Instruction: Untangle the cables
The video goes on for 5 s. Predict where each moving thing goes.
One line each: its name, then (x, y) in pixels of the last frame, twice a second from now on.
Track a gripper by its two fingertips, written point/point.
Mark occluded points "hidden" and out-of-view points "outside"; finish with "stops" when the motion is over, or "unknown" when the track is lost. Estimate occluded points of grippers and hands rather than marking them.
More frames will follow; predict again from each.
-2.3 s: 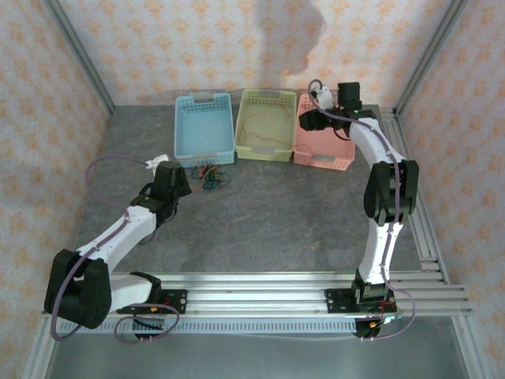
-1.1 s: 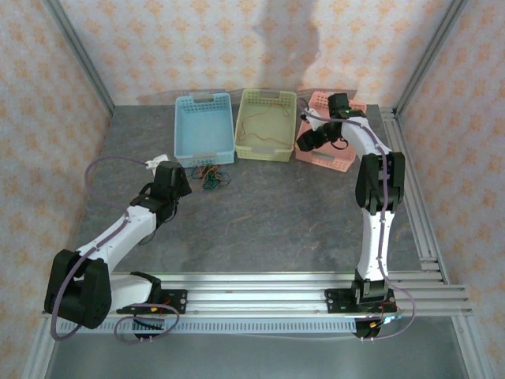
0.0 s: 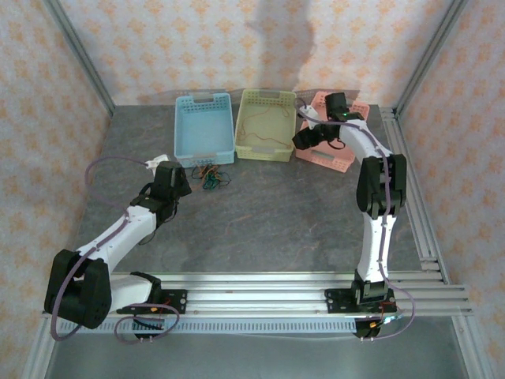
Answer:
pink plastic basket: (332, 131) (331, 131) (325, 128) stops
orange cable: (208, 173) (208, 173) (208, 173) (208, 173) (209, 174) (211, 175) (215, 176) (223, 177) (225, 180) (236, 184) (262, 185)
green cable: (211, 180) (211, 180) (211, 180) (211, 180) (212, 180) (213, 180) (215, 180) (219, 179) (218, 182) (219, 192) (227, 202)
black cable: (194, 183) (194, 183) (194, 183) (194, 183) (195, 183) (196, 184) (197, 184) (198, 184) (200, 186) (206, 192) (216, 199)
robot's left gripper: (175, 179)/(175, 179) (175, 179)/(175, 179) (175, 179)/(175, 179) (175, 179)/(175, 179) (175, 179)/(175, 179) (181, 178)/(181, 178) (217, 180)/(217, 180) (223, 183)/(223, 183) (234, 189)/(234, 189) (248, 170)/(248, 170) (259, 170)/(260, 170)
robot's right gripper: (293, 142)/(302, 136) (291, 147)/(298, 142) (294, 143)/(294, 143) (293, 134)/(293, 134) (276, 104)/(276, 104) (263, 126)/(273, 125) (266, 158)/(275, 153) (280, 166)/(292, 162) (286, 163)/(301, 158) (264, 175)/(276, 164) (247, 193)/(256, 178)

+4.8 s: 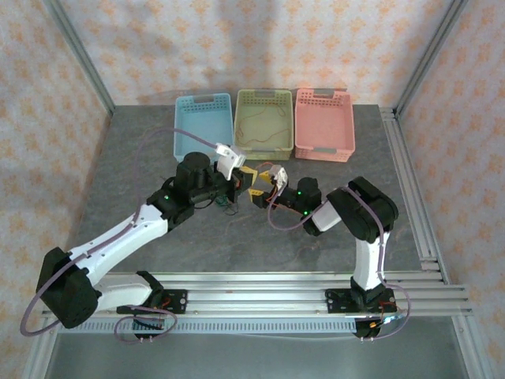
orange cable: (254, 183) (273, 189) (278, 186) (278, 186) (277, 188) (277, 194) (271, 201) (271, 201) (267, 195) (299, 179) (308, 164)
green cable: (224, 201) (230, 205) (232, 208) (232, 210) (234, 212) (235, 212) (241, 212) (244, 211) (228, 201) (208, 199) (197, 207)
black cable: (214, 198) (220, 201) (223, 200) (224, 201) (226, 202) (226, 203) (216, 204) (217, 205) (206, 203) (179, 202) (175, 205)
robot's left gripper: (256, 172)/(256, 172) (268, 172)/(268, 172) (271, 159)/(271, 159) (272, 163)/(272, 163) (270, 149)/(270, 149) (266, 157)/(278, 161) (211, 163)/(233, 163) (219, 191)/(231, 191) (207, 190)/(207, 190) (149, 190)/(149, 190) (156, 190)/(156, 190)
robot's right gripper: (250, 190)/(259, 176) (241, 200)/(248, 185) (241, 201)/(246, 186) (240, 201)/(246, 186) (240, 202)/(246, 186) (242, 193)/(243, 192) (245, 187)/(246, 187) (246, 187)/(246, 186) (252, 181)/(252, 181) (301, 161)/(301, 161) (309, 160)/(309, 160)

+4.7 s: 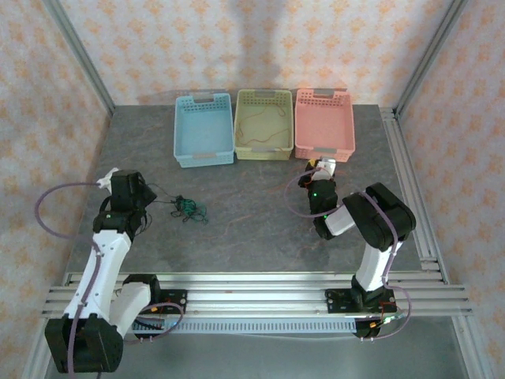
orange cable: (316, 177) (302, 155) (282, 98) (266, 116) (263, 128) (264, 131) stops
green cable: (192, 210) (201, 204) (204, 202) stops
black cable: (166, 208) (181, 203) (187, 201) stops
robot's left gripper: (139, 191)/(139, 191) (178, 185)/(178, 185) stops
robot's right gripper: (313, 160)/(314, 160) (293, 158)/(294, 158) (258, 78)/(258, 78) (268, 114)/(270, 113) (266, 121)/(275, 118) (269, 143)/(280, 139) (278, 138)/(289, 134) (282, 159)/(292, 153) (278, 175)/(289, 169) (273, 145)/(282, 142) (276, 157)/(285, 154)

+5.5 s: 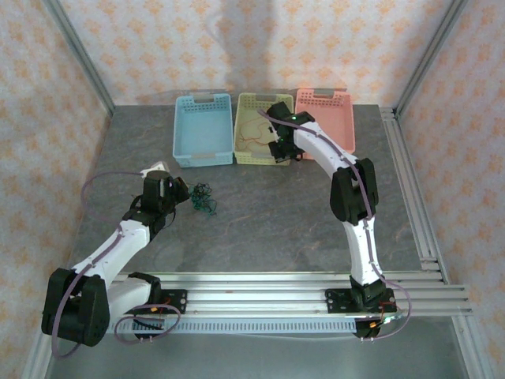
robot's left gripper: (182, 183)/(182, 183) (182, 183)/(182, 183) (182, 183)/(182, 183) (186, 183)/(186, 182) (193, 182)/(193, 182) (190, 181)/(191, 181) (190, 182)/(190, 181) (186, 184)/(186, 183) (185, 183)/(185, 183) (187, 183)/(187, 183) (190, 184)/(190, 184)
robot's right gripper: (282, 158)/(285, 157) (278, 148)/(278, 148) (266, 127)/(270, 126) (262, 143)/(274, 139) (226, 192)/(232, 184) (210, 210)/(214, 202) (210, 210)/(212, 208) (226, 201)/(226, 201) (217, 201)/(222, 194) (208, 208)/(213, 200) (206, 204)/(211, 196)

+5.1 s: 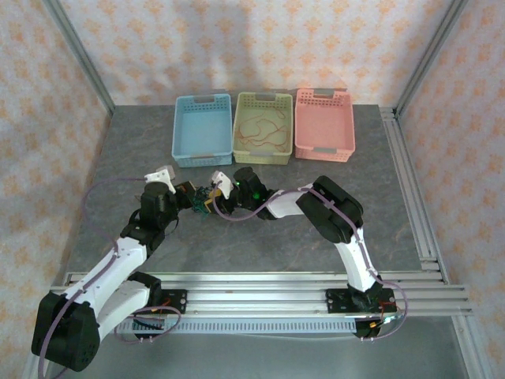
green cable: (201, 202) (203, 203) (207, 202) (210, 202) (205, 207) (205, 205) (200, 204) (198, 204) (199, 204) (200, 208) (223, 189)
robot's left gripper: (190, 184)/(191, 184) (191, 184)/(191, 184) (181, 187)/(182, 187) (171, 190)/(171, 190) (152, 194)/(152, 194) (162, 196)/(162, 196) stops
robot's right gripper: (206, 204)/(210, 197) (207, 203)/(207, 203) (224, 201)/(224, 201) (250, 177)/(250, 177) (280, 162)/(280, 162) (222, 188)/(227, 181) (205, 213)/(210, 200) (203, 209)/(209, 194) (199, 206)/(202, 193) (199, 205)/(199, 205) (228, 182)/(228, 182)

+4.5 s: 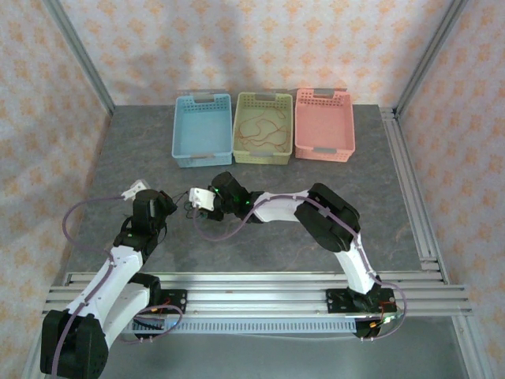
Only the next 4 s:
green cable: (200, 208) (223, 189) (232, 187) (242, 189) (241, 194) (235, 200) (230, 206) stops
black cable: (185, 210) (198, 202) (207, 202) (215, 201) (214, 205) (209, 210) (205, 215) stops
robot's right gripper: (199, 205)/(199, 204) (227, 183)/(227, 183) (276, 164)/(277, 164) (313, 170)/(314, 170) (305, 170)/(307, 170) (295, 170)/(306, 170) (269, 173)/(280, 171) (259, 195)/(269, 191) (260, 193)/(267, 191)

